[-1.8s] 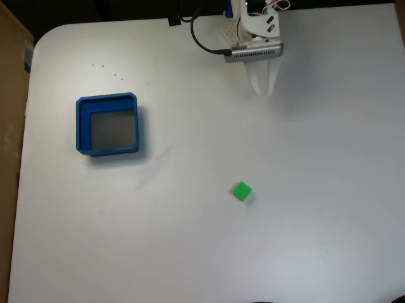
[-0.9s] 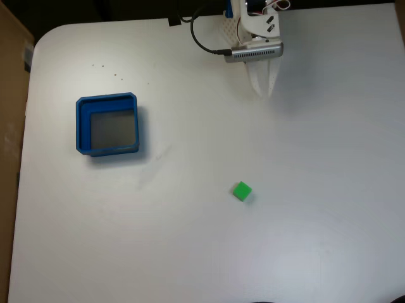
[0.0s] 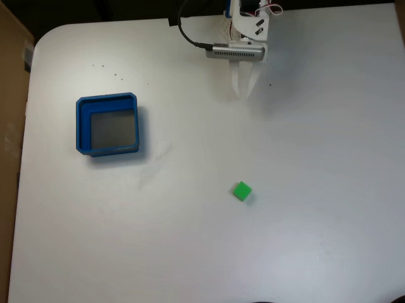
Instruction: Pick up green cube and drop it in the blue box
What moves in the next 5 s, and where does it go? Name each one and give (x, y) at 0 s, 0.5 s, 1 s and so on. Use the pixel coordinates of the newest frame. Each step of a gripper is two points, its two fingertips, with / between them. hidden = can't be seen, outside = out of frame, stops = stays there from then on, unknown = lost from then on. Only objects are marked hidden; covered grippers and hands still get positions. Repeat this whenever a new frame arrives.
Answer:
gripper: (244, 99)/(241, 99) (245, 98)/(242, 98) (251, 102)/(249, 101) (250, 123)/(248, 123) (250, 147)/(247, 147) (261, 156)/(259, 156) (262, 160)/(259, 160) (261, 159)/(259, 159) (260, 169)/(257, 169) (256, 180)/(254, 180) (249, 189)/(245, 189)

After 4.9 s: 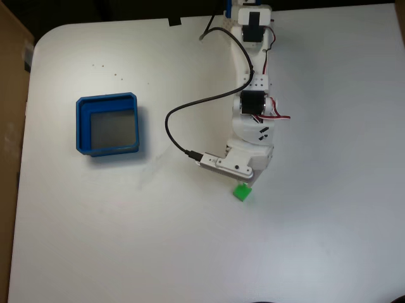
gripper: (249, 189)/(246, 189) (249, 190)/(230, 188) (249, 190)/(228, 187) (259, 192)/(239, 189) (259, 203)/(238, 201) (259, 206)/(238, 204) (255, 205)/(234, 202) stops

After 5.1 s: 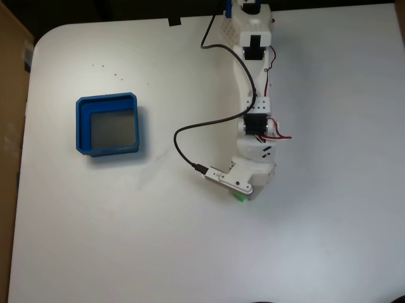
green cube: (242, 191) (243, 193) (246, 194) (240, 190) (198, 175) (145, 136) (112, 109) (109, 103) (107, 100) (108, 105) (106, 109)
gripper: (254, 202)/(236, 200) (254, 202)/(242, 201) (254, 202)/(245, 201) (250, 197)/(240, 196) (207, 183)/(198, 181) (139, 129)/(130, 124) (112, 118)/(106, 112) (108, 111)/(102, 105) (104, 107)/(98, 101) (107, 115)/(101, 110) (109, 118)/(103, 113)

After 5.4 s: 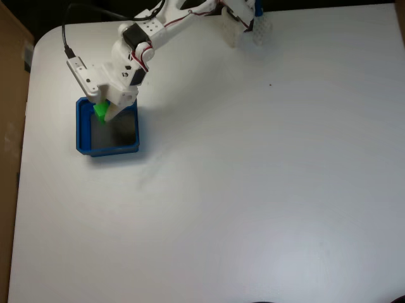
green cube: (104, 112) (106, 114) (107, 124) (108, 141) stops
gripper: (103, 123)/(97, 117) (104, 124)/(98, 119) (104, 124)/(98, 118) (104, 125)/(91, 112) (105, 125)/(91, 111) (125, 103)/(111, 90) (153, 78)/(137, 65) (175, 59)/(172, 56) (193, 74)/(192, 73) (220, 94)/(218, 93) (251, 98)/(249, 98)

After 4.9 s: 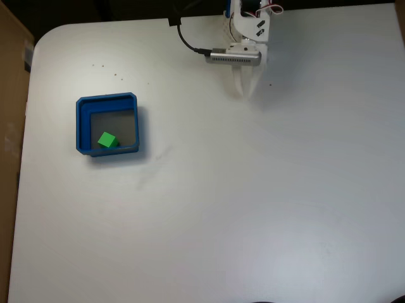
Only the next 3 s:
gripper: (246, 98)/(244, 98) (263, 97)/(261, 97) stops

